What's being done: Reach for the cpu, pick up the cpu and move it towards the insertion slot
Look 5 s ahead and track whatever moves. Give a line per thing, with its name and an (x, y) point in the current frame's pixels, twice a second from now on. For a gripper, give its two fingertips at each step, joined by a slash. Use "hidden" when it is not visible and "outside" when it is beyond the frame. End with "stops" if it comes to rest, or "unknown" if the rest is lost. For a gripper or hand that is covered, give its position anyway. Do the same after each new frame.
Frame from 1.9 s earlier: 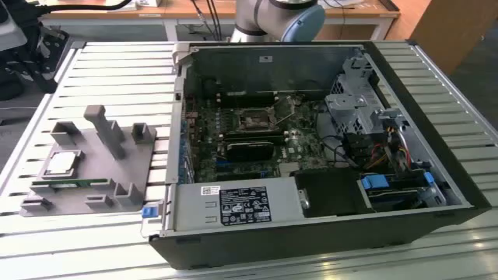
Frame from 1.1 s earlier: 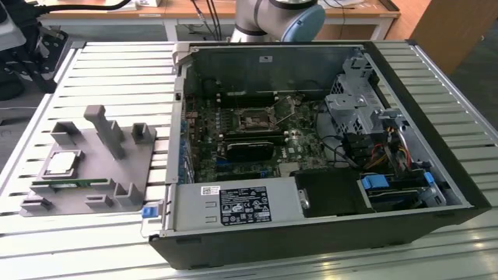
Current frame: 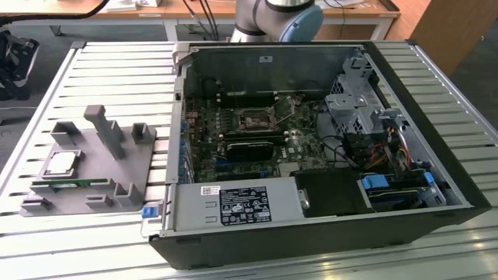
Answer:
black robot gripper: (0, 100)/(25, 98) (0, 106)/(25, 104) (0, 112)/(29, 110) (0, 116)/(37, 114) (0, 119)/(42, 117) (0, 123)/(47, 121) (1, 127)/(50, 124) (3, 131)/(52, 128) (5, 135)/(55, 133) (8, 140)/(57, 137) (11, 144)/(60, 141)

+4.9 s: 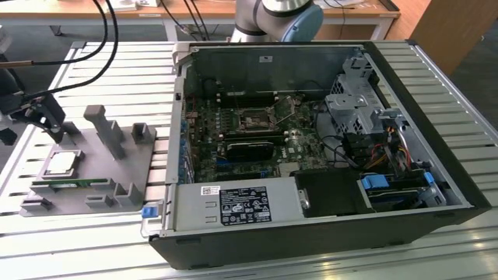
black robot gripper: (10, 143)/(59, 141) (13, 146)/(61, 144) (16, 150)/(64, 147) (19, 153)/(66, 150) (22, 156)/(69, 153) (26, 158)/(71, 155) (29, 161)/(73, 158) (32, 162)/(74, 159) (35, 163)/(74, 160) (38, 164)/(75, 162) (41, 165)/(75, 163)

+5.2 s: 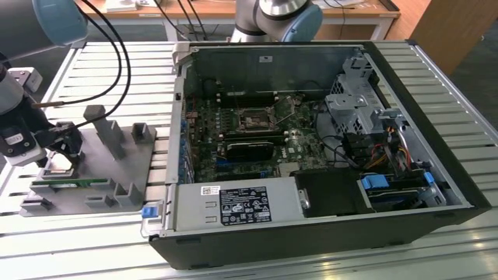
silver square CPU: (61, 163) (61, 162) (60, 162) (60, 161) (59, 161) (57, 159) (54, 157) (54, 156) (52, 155) (51, 153) (49, 152)
black robot gripper: (42, 166)/(75, 163) (44, 166)/(75, 164) (45, 166)/(74, 164) (46, 166)/(74, 164) (45, 165)/(73, 163) (43, 163)/(71, 161) (40, 161)/(69, 159) (40, 160)/(69, 158) (38, 159)/(67, 157) stops

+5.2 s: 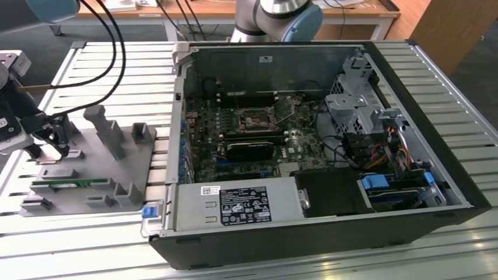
silver square CPU: (48, 152) (47, 151) (47, 150) (46, 150) (46, 150) (45, 149) (45, 149) (44, 148) (43, 147) (42, 147) (40, 144)
black robot gripper: (35, 156)/(65, 154) (34, 155)/(64, 153) (33, 155)/(63, 152) (33, 154)/(62, 152) (32, 154)/(62, 151) (32, 153)/(61, 151) (31, 153)/(61, 150) (31, 152)/(61, 150) (30, 151)/(60, 149) (28, 150)/(59, 148) (26, 148)/(57, 146)

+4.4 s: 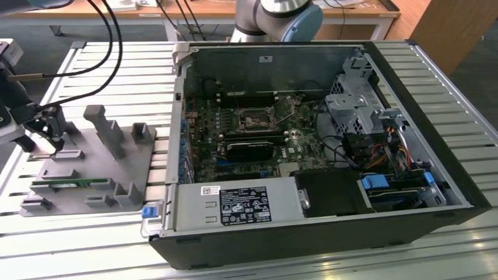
silver square CPU: (43, 147) (40, 145) (38, 142) (34, 138) (31, 136) (27, 132) (24, 129) (20, 125) (17, 122) (20, 121) (22, 119)
black robot gripper: (29, 151)/(59, 149) (26, 148)/(57, 146) (24, 146)/(55, 143) (20, 142)/(51, 140) (17, 140)/(49, 137) (13, 136)/(46, 133) (9, 133)/(42, 130) (5, 129)/(39, 127) (2, 126)/(37, 123) (4, 125)/(40, 122) (6, 123)/(42, 120)

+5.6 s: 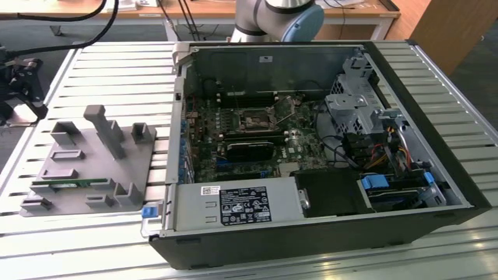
silver square CPU: (22, 115) (28, 115) (33, 114) (33, 110) (28, 103) (21, 95) (18, 89) (17, 84) (23, 81) (34, 81) (46, 80)
black robot gripper: (5, 119)/(42, 117) (12, 119)/(47, 116) (18, 118)/(53, 116) (17, 113)/(53, 111) (11, 107)/(48, 104) (4, 99)/(43, 96) (1, 92)/(40, 90) (0, 87)/(40, 84) (7, 84)/(46, 82) (18, 84)/(57, 82) (29, 83)/(67, 81)

